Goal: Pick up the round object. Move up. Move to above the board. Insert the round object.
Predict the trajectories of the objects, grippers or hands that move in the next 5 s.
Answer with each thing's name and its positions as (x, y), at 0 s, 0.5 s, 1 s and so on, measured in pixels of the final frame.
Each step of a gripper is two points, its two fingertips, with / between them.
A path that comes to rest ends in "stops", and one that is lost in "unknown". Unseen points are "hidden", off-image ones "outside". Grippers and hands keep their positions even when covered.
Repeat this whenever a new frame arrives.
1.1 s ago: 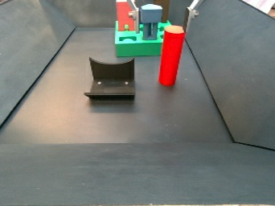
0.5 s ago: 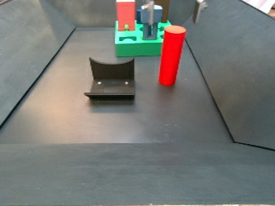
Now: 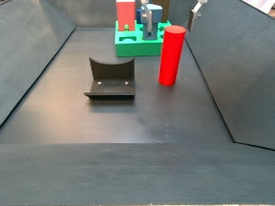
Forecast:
red cylinder: (171, 55) (171, 55) (170, 55) (166, 55) (166, 52) (167, 40) (172, 18) (174, 2) (171, 0) hidden hidden
gripper: (151, 30)/(186, 29) (156, 35)/(189, 35) (156, 44)/(176, 44) (159, 43)/(174, 43) (159, 41)/(173, 41) (159, 28)/(175, 28) (165, 2)/(180, 2) outside outside outside outside

